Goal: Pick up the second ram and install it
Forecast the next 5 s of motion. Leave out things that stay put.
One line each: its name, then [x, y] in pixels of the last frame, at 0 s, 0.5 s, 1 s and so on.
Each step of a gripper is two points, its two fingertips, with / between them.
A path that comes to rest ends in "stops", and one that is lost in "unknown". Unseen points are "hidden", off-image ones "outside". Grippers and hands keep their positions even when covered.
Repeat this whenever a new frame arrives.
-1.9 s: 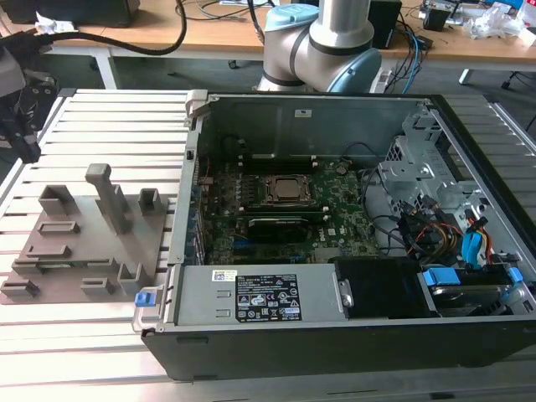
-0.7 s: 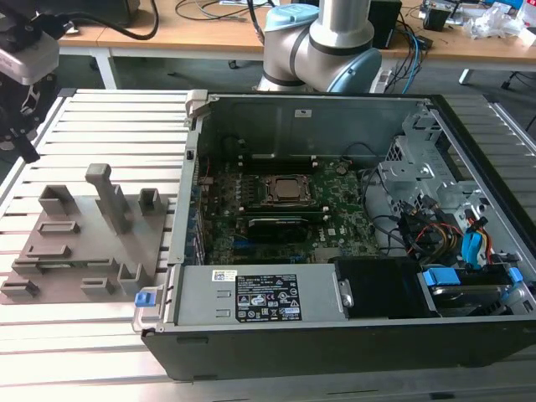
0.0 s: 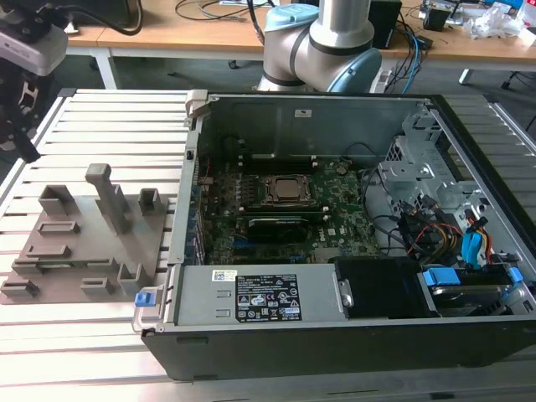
gripper: [33, 174]/[33, 175] [33, 174]/[32, 175] [32, 174]/[32, 175] [32, 175]/[31, 175] [31, 175]/[31, 175] [34, 171]/[28, 179] [33, 171]/[28, 180] [28, 172]/[23, 180] [29, 175]/[24, 184] [35, 185]/[30, 194] [40, 193]/[35, 201]

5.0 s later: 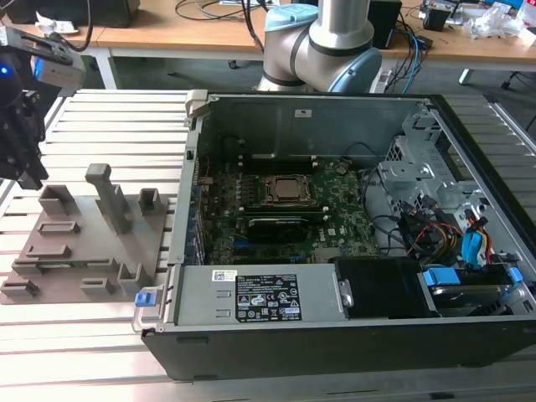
gripper: [40, 193]/[35, 201] [45, 200]/[40, 209] [48, 206]/[44, 214] [53, 212]/[49, 221] [57, 219]/[53, 227] [59, 223]/[56, 231] [63, 228]/[59, 236] [66, 233]/[62, 242] [64, 246]/[60, 255] [62, 255]/[59, 264] [65, 264]/[61, 273]

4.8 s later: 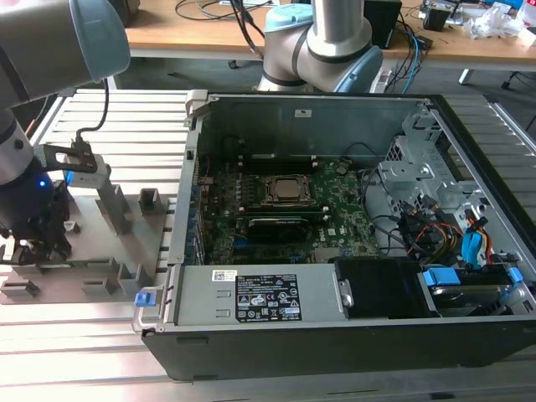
green RAM stick: [64, 264] [64, 264] [64, 264] [64, 264] [64, 264] [64, 263] [64, 263] [64, 262] [61, 259] [59, 256] [56, 252]
gripper: [64, 263]/[60, 271] [67, 268]/[64, 276] [69, 272]/[66, 280] [68, 271]/[66, 279] [68, 271]/[66, 280] [67, 274]/[67, 277] [67, 275]/[67, 277] [67, 274]/[66, 276] [64, 270]/[63, 272] [61, 266]/[60, 269] [59, 264]/[58, 266]

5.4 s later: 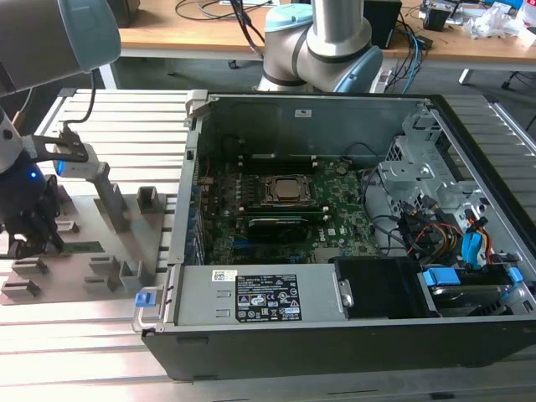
green RAM stick: [53, 249] [49, 244] [46, 239] [44, 236] [41, 233] [39, 229] [35, 225] [32, 220] [26, 213] [19, 203] [13, 195]
gripper: [56, 260]/[55, 263] [53, 257]/[52, 259] [49, 252]/[48, 254] [47, 249]/[46, 252] [44, 246]/[43, 249] [42, 244]/[41, 246] [39, 241]/[39, 243] [35, 235]/[34, 237] [31, 230]/[30, 232] [24, 221]/[23, 223] [15, 211]/[14, 213]

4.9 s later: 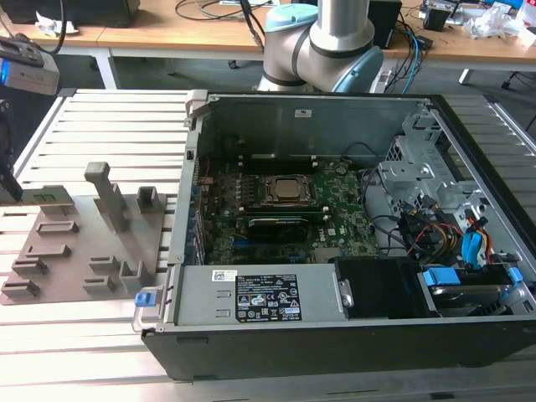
green RAM stick: [14, 197] [7, 188] [4, 183] [5, 179] [25, 179] [48, 179] [76, 178] [102, 178] [127, 178] [152, 178] [178, 178]
gripper: [18, 213]/[16, 216] [10, 203]/[9, 206] [5, 197]/[4, 200] [7, 196]/[6, 199] [31, 196]/[30, 198] [56, 195]/[55, 198] [84, 194]/[83, 197] [116, 193]/[115, 196] [139, 193]/[138, 195] [158, 192]/[158, 195] [183, 192]/[183, 194]

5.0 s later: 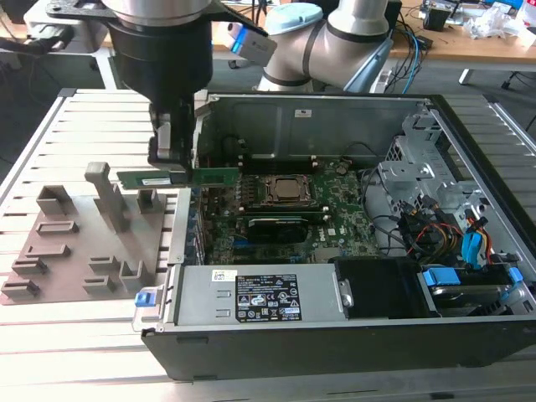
green RAM stick: [178, 178] [202, 178] [226, 178] [247, 178] [272, 178] [300, 178] [315, 178] [324, 178] [324, 177] [323, 178] [320, 182]
gripper: [183, 192]/[183, 194] [207, 191]/[206, 193] [230, 190]/[230, 193] [254, 190]/[254, 192] [270, 189]/[271, 192] [296, 189]/[297, 191] [318, 188]/[318, 191] [323, 188]/[324, 190] [324, 188]/[325, 190] [322, 186]/[323, 189] [320, 193]/[321, 195]

